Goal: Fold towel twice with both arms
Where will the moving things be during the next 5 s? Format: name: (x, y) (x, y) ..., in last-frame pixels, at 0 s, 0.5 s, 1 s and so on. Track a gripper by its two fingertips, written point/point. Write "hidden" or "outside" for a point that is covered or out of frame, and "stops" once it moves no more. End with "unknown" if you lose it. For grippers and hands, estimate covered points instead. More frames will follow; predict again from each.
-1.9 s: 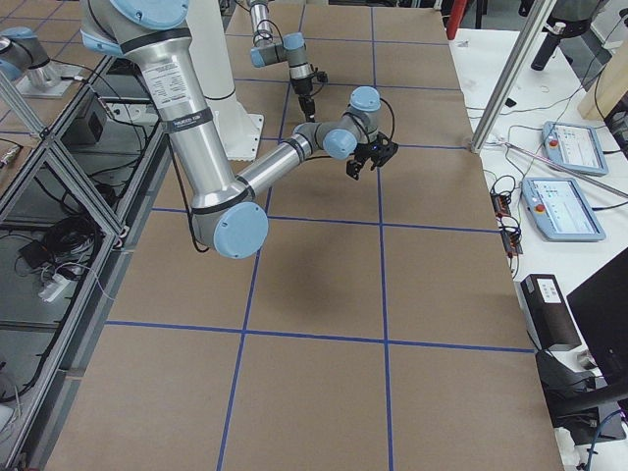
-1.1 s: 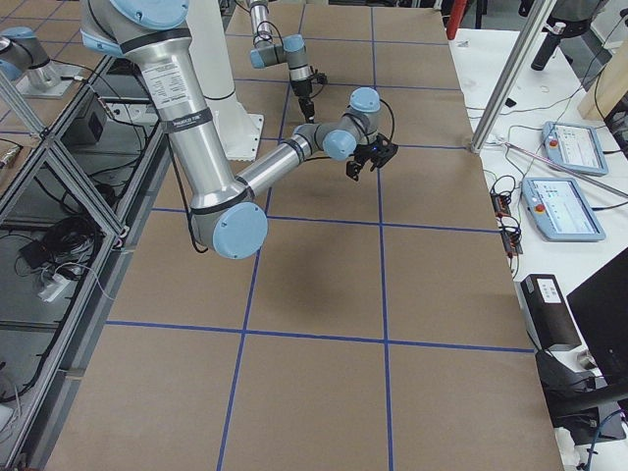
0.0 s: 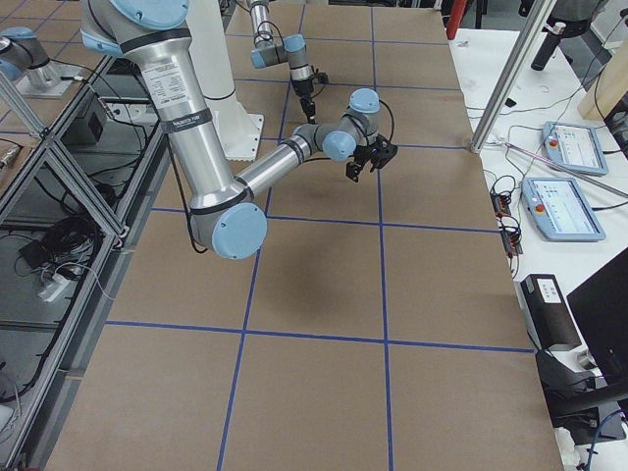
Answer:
robot's left gripper: (310, 124)/(312, 125) (311, 124)/(312, 124) (312, 123)/(312, 123) (320, 121)/(320, 121) (336, 122)/(336, 122) (356, 126)/(356, 126) (369, 126)/(369, 126) (371, 127)/(371, 127) (375, 130)/(375, 130) (377, 127)/(387, 130) (377, 122)/(389, 126)

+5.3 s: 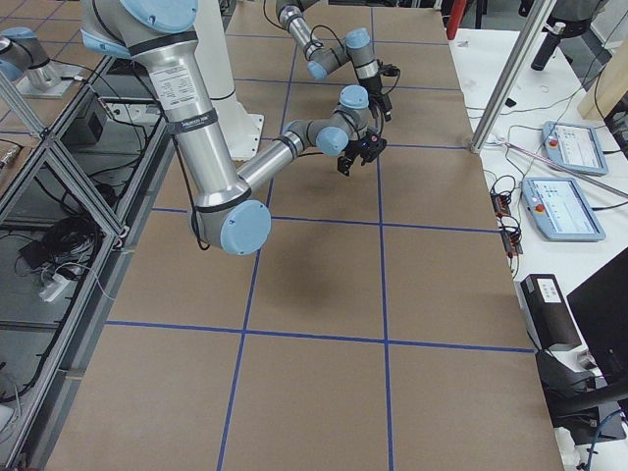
robot's left gripper: (373, 113)/(385, 116) (358, 93)/(368, 96) stops
robot's right gripper: (362, 152)/(347, 168) (367, 133)/(353, 150) (369, 121)/(358, 137) (362, 127)/(358, 142) (360, 136)/(359, 147) (360, 138)/(359, 147) (360, 140)/(360, 149) (360, 141)/(360, 149) (360, 144)/(360, 147) (360, 144)/(360, 144) (367, 140)/(367, 140)

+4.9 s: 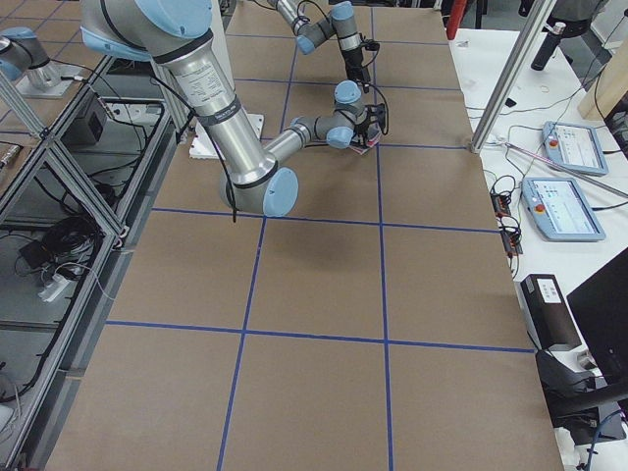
robot's left gripper: (356, 90)/(366, 93) (356, 91)/(365, 94) (356, 91)/(365, 94) (357, 93)/(367, 96) (360, 97)/(371, 99) (359, 104)/(371, 103) (359, 114)/(370, 107) (360, 122)/(370, 115) (363, 126)/(373, 119) (363, 130)/(373, 124) (362, 130)/(372, 125)
robot's right gripper: (364, 141)/(364, 141) (369, 141)/(369, 141) (369, 144)/(369, 144) (369, 147)/(369, 147) (370, 143)/(370, 154) (375, 150)/(375, 171) (380, 164)/(380, 187) stops

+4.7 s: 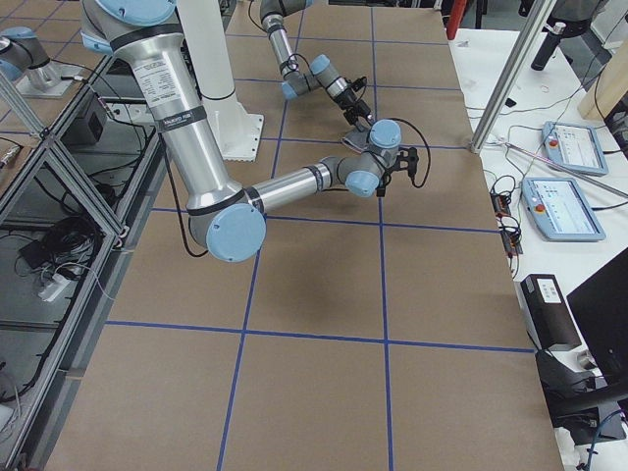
robot's left gripper: (363, 130)/(372, 125) (362, 130)/(372, 125) (361, 131)/(370, 126) (360, 129)/(369, 123) (358, 129)/(367, 124) (354, 133)/(363, 128) (353, 128)/(362, 123) (346, 101)/(354, 96) (348, 57)/(352, 58) (356, 24)/(354, 35) (351, 4)/(348, 13)
robot's right gripper: (381, 169)/(380, 192) (382, 167)/(381, 190) (382, 165)/(381, 189) (382, 165)/(381, 189) (382, 167)/(381, 191) (382, 167)/(380, 191) (382, 168)/(381, 192) (388, 184)/(386, 209) (390, 227)/(393, 255) (390, 263)/(399, 292) (387, 272)/(395, 301)

